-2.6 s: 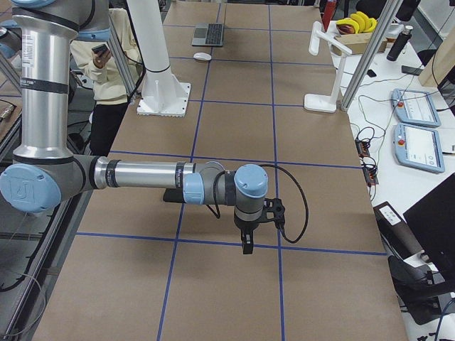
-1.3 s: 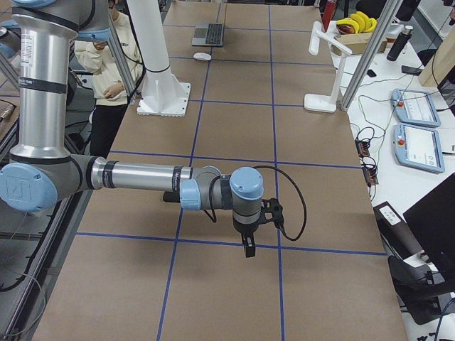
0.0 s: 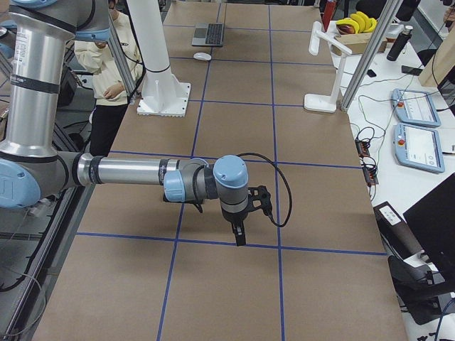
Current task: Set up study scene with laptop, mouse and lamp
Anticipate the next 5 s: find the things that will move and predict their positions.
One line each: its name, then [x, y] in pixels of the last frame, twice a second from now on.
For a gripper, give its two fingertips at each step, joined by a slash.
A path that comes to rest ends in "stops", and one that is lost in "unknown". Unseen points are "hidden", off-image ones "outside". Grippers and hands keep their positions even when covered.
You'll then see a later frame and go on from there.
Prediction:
grey laptop: [210, 33] [210, 33] [210, 33] [210, 33] [210, 33] [210, 33] [212, 32] [217, 31] [222, 33] [232, 33] [245, 33]
robot's left gripper: outside/[231, 2] outside/[233, 1] outside/[235, 1] [225, 0]/[237, 0] [225, 5]/[237, 6] [225, 8]/[236, 9] [229, 10]/[231, 11] [230, 13]/[231, 13] [234, 14]/[234, 14] [243, 12]/[244, 12] [258, 5]/[258, 5]
robot's right gripper: [235, 218]/[240, 242] [233, 217]/[238, 241] [232, 216]/[237, 240] [229, 215]/[234, 239] [228, 215]/[233, 239] [228, 215]/[233, 239] [228, 215]/[233, 239] [228, 215]/[233, 239] [228, 215]/[233, 239] [226, 216]/[230, 240] [222, 219]/[226, 243]

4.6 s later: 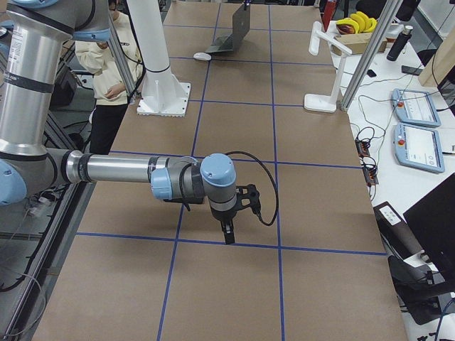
grey laptop: [234, 33] [247, 33] [251, 36] [254, 39] [255, 45] [258, 57] [265, 66] [270, 72] [275, 77] [280, 82] [285, 89]
robot's left gripper: [245, 12]/[245, 12] [260, 4]/[260, 4] outside [272, 2]/[273, 3] [277, 7]/[278, 7] [279, 22]/[280, 22] [285, 31]/[286, 31] [291, 39]/[292, 39] [292, 46]/[293, 46] [299, 51]/[300, 51] [301, 59]/[302, 59]
robot's right gripper: [225, 217]/[230, 241] [222, 219]/[226, 243] [218, 222]/[221, 246] [215, 224]/[218, 249] [214, 225]/[216, 250] [212, 225]/[214, 250] [211, 226]/[213, 251] stops

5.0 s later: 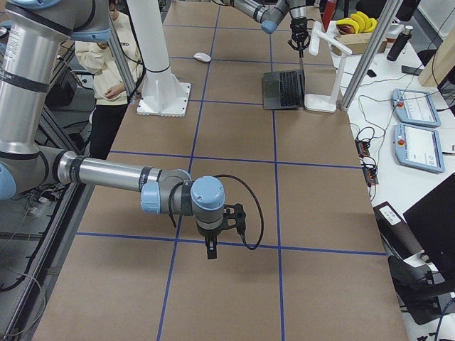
robot's left gripper: [301, 59]/[302, 59] [296, 64]/[297, 64] [298, 61]/[299, 61] [299, 60]/[302, 60] [293, 49]/[309, 45] [293, 21]/[307, 16] [284, 13]/[294, 10] [276, 2]/[281, 3] outside outside outside
robot's right gripper: [210, 229]/[212, 254] [211, 229]/[212, 254] [211, 229]/[213, 254] [211, 229]/[213, 254] [211, 227]/[213, 252] [209, 231]/[209, 256] [208, 231]/[208, 257] [214, 229]/[212, 254] [209, 218]/[207, 242] [199, 202]/[195, 224] [192, 195]/[189, 217]

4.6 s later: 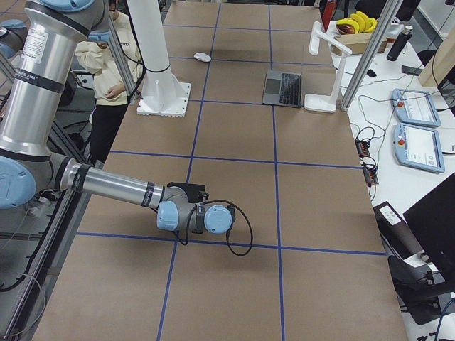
black mouse pad: [184, 193] [184, 193] [184, 193] [184, 193] [185, 193] [186, 192] [186, 191] [187, 189] [192, 185] [211, 171] [230, 145]
robot's right gripper: [198, 200]/[194, 223] [192, 194]/[189, 215] [193, 189]/[190, 209] [195, 187]/[191, 206] [196, 181]/[192, 201] [197, 181]/[193, 199] [197, 183]/[194, 197] [195, 191]/[195, 192] [199, 185]/[199, 185] [220, 164]/[220, 164] [253, 130]/[253, 130]

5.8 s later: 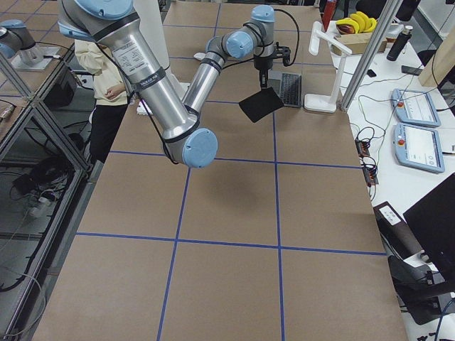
black mouse pad: [261, 104] [264, 116] [266, 128] [268, 136] stops
robot's left gripper: outside outside outside outside outside [253, 2]/[254, 5] [244, 15]/[244, 19] [232, 30]/[231, 35] [222, 43]/[219, 48] [209, 52]/[205, 58] [206, 53]/[200, 60]
robot's right gripper: [264, 93]/[264, 93] [268, 85]/[268, 85] [275, 93]/[275, 95] [275, 88]/[277, 98] [270, 93]/[272, 105] [261, 112]/[263, 123] [249, 138]/[253, 151] [247, 159]/[253, 173] [249, 174]/[257, 189] [249, 178]/[257, 195] [250, 180]/[258, 197]

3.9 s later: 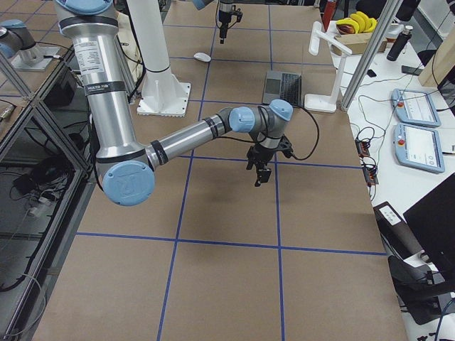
white computer mouse: [203, 57] [203, 57] [203, 57] [203, 57] [206, 56] [209, 54] [216, 60] [227, 70] [237, 80] [245, 91] [252, 103]
robot's left gripper: [225, 40]/[222, 45] [211, 51]/[207, 57] [206, 53]/[201, 59] [205, 54]/[199, 61] [204, 56]/[200, 61] [206, 56]/[202, 60] [219, 55]/[216, 58] [226, 62]/[224, 66] [236, 78]/[235, 83] [249, 98]/[250, 103] [255, 111]/[257, 115]
robot's right gripper: [249, 171]/[257, 187] [249, 178]/[257, 194] [250, 180]/[258, 196] [252, 184]/[260, 200] [252, 184]/[260, 201] [254, 186]/[262, 203] [260, 198]/[267, 218] [261, 208]/[267, 230] [261, 213]/[268, 236] [259, 217]/[266, 240] [261, 217]/[268, 240]

